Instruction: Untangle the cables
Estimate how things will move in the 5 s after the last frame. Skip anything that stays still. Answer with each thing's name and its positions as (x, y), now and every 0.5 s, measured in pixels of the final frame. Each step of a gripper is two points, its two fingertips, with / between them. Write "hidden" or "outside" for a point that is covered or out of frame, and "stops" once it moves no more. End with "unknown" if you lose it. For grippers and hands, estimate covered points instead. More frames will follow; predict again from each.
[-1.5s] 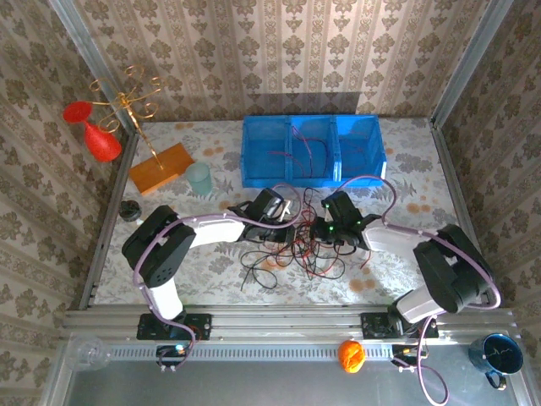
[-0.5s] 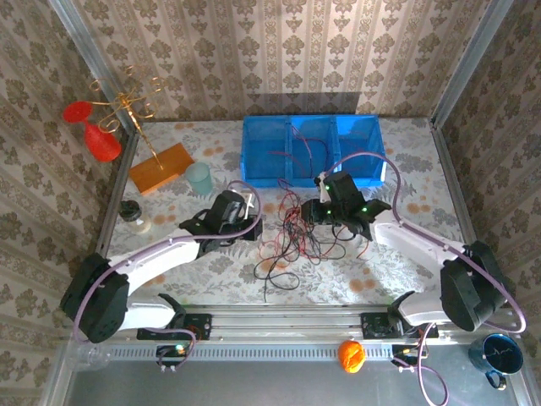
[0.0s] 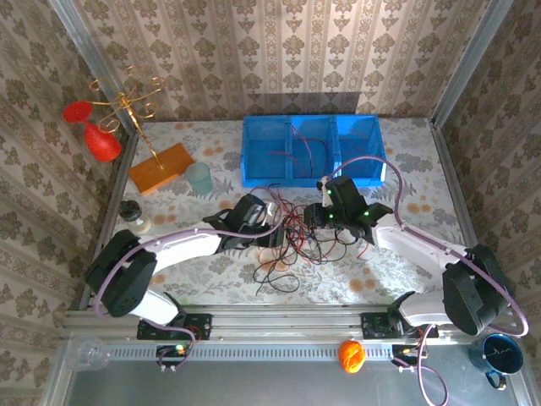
black cable: (291, 213) (291, 213) (291, 213) (287, 215) (290, 213) (288, 194) (286, 172) (290, 149) (289, 144) (282, 166) (265, 170)
black cable: (296, 242) (296, 242) (296, 242) (294, 242) (294, 240) (286, 238) (279, 237) stops
tangle of red and black cables: (298, 242) (298, 242) (298, 242) (295, 242) (296, 239) (289, 238) (281, 238) stops
robot's left gripper: (268, 234)/(281, 236) (282, 236)/(285, 237) (279, 239)/(279, 239) (273, 236)/(274, 236) (264, 231)/(265, 231) (247, 236)/(247, 236) (246, 235)/(247, 235) (233, 225)/(255, 226) (249, 186)/(270, 196) (283, 185)/(284, 186) (267, 143)/(268, 143)
robot's right gripper: (306, 214)/(311, 214) (305, 231)/(306, 231) (306, 217)/(307, 216) (300, 232)/(301, 232) (303, 209)/(303, 209) (302, 160)/(302, 160) (313, 101)/(314, 101) (318, 68)/(318, 67) (313, 60)/(314, 60) (313, 75)/(314, 75) (307, 176)/(327, 172)

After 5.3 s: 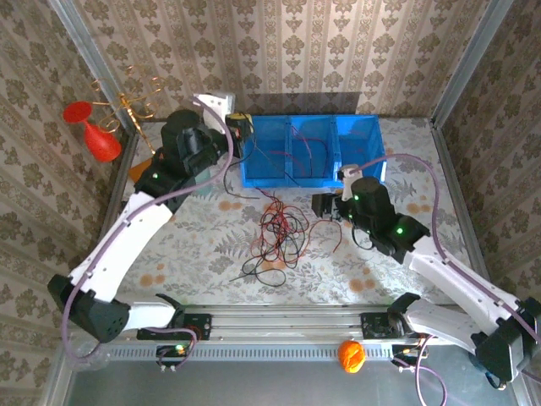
black cable: (252, 159) (260, 131) (258, 109) (259, 124) (269, 144) (269, 150) (268, 154) (266, 158) stops
black cable: (279, 237) (279, 237) (279, 237) (279, 237) (279, 237) (279, 237) (279, 237) (279, 237) (279, 237) (280, 236) (292, 229)
robot's left gripper: (249, 119)/(250, 119) (247, 96)/(247, 96) (232, 69)/(233, 69) (236, 89)/(236, 89) (260, 116)/(260, 117) (247, 131)/(257, 133) (247, 121)/(263, 123) (247, 172)/(264, 176) (241, 240)/(256, 242) (244, 239)/(259, 240) (245, 226)/(260, 227)
robot's right gripper: (317, 194)/(338, 191) (340, 203)/(361, 203) (336, 206)/(357, 207) (336, 207)/(356, 208) (334, 209)/(354, 209) (333, 209)/(353, 210) (335, 209)/(353, 209) (321, 221)/(329, 220) (289, 235)/(299, 232) (288, 234)/(288, 234) (303, 211)/(303, 210)

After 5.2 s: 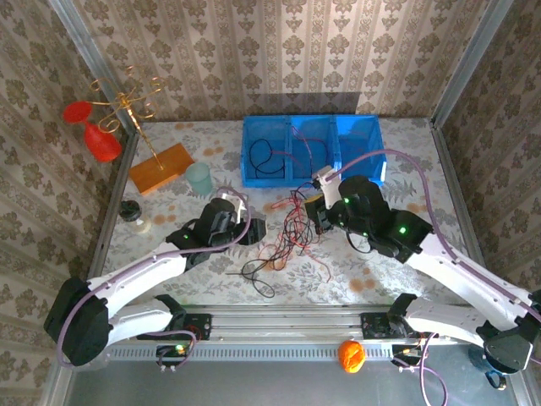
black cable: (296, 227) (295, 227) (295, 229) (291, 225) (284, 225) (284, 225) (284, 225) (282, 225) (273, 222) (262, 215) (260, 212)
tangle of red and black cables: (287, 241) (289, 240) (291, 240) (290, 232) (288, 229) (288, 230) (286, 231) (285, 232) (292, 230) (303, 228) (297, 230)
robot's left gripper: (249, 224)/(264, 225) (259, 215)/(277, 216) (287, 229)/(292, 229) (285, 214)/(285, 214) (257, 237)/(258, 237) (243, 229)/(261, 228) (255, 216)/(278, 216) (275, 213)/(276, 213) (250, 200)/(251, 200) (233, 184)/(233, 184) (243, 188)/(244, 188)
robot's right gripper: (307, 201)/(307, 201) (306, 207)/(306, 207) (303, 205)/(303, 204) (328, 198)/(328, 198) (369, 174)/(370, 174) (312, 209)/(322, 206) (295, 220)/(310, 216) (302, 221)/(303, 221) (332, 220)/(333, 220) (345, 216)/(346, 216) (326, 216)/(338, 215)

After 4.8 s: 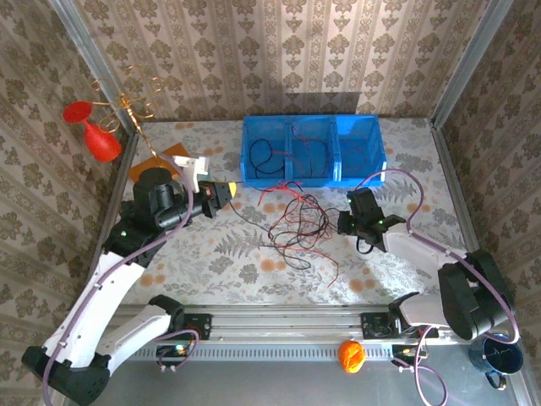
black cable: (260, 210) (259, 216) (255, 218) (250, 217) (245, 209) (239, 189) (246, 196) (245, 204) (243, 210) (243, 210) (227, 207)
tangle of red and black cables: (303, 227) (288, 235) (285, 237) (291, 235) (298, 235) (292, 224) (275, 231) (270, 232) (266, 233) (266, 233) (272, 233)
robot's left gripper: (234, 185)/(234, 185) (251, 197)/(252, 197) (249, 202)/(250, 202) (229, 203)/(229, 203) (214, 197)/(214, 197) (210, 162)/(210, 162) (235, 178)/(235, 178) (234, 191)/(234, 191) (228, 192)/(228, 192) (227, 192)/(227, 192) (201, 192)/(201, 192)
robot's right gripper: (345, 219)/(348, 219) (295, 211)/(309, 206) (283, 208)/(284, 208) (321, 202)/(322, 202) (354, 212)/(355, 212) (365, 221)/(365, 221) (338, 213)/(348, 213) (299, 223)/(315, 214) (272, 225)/(287, 213) (264, 223)/(269, 219) (306, 217)/(306, 217)

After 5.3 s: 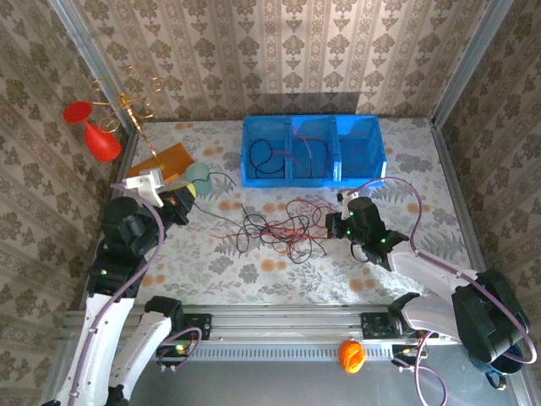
black cable: (218, 200) (216, 166) (228, 159) (237, 154) (236, 158) (234, 165) (227, 162) (216, 140) (213, 124) (216, 106) (227, 85)
tangle of red and black cables: (283, 231) (286, 228) (270, 232) (258, 235) (263, 234) (292, 226) (298, 227) stops
robot's left gripper: (191, 186)/(191, 186) (188, 134)/(188, 134) (211, 123)/(211, 123) (213, 130)/(214, 130) (207, 136)/(207, 136) (191, 150)/(191, 150) (189, 140)/(189, 140) (172, 115)/(172, 115) (176, 98)/(177, 98) (178, 73)/(178, 73) (199, 3)/(199, 3)
robot's right gripper: (329, 215)/(329, 215) (342, 221)/(342, 221) (322, 217)/(337, 215) (257, 232)/(269, 222) (253, 225)/(254, 225) (305, 205)/(306, 205) (317, 220)/(318, 220) (335, 221)/(336, 221) (336, 223)/(342, 224) (335, 221)/(343, 222) (333, 219)/(341, 220)

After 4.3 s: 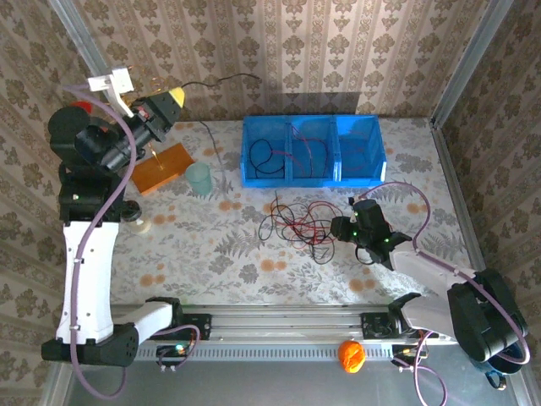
black cable: (211, 114) (222, 94) (233, 73) (242, 71) (248, 97) (254, 123) (257, 140) (258, 144) (259, 148) stops
robot's left gripper: (180, 91)/(181, 91) (195, 35)/(195, 35) outside outside (223, 13)/(223, 13) (245, 77)/(245, 77) (252, 122)/(252, 122) (257, 162)/(257, 162) (252, 149)/(270, 150) (266, 208)/(282, 212) (286, 230)/(294, 231)
robot's right gripper: (336, 222)/(343, 223) (334, 219)/(341, 220) (331, 221)/(339, 222) (329, 220)/(337, 221) (329, 219)/(337, 220) (328, 218)/(336, 219) (329, 218)/(337, 219) (330, 218)/(339, 219) (332, 218)/(342, 219) (311, 236)/(320, 234) (313, 207)/(314, 207)

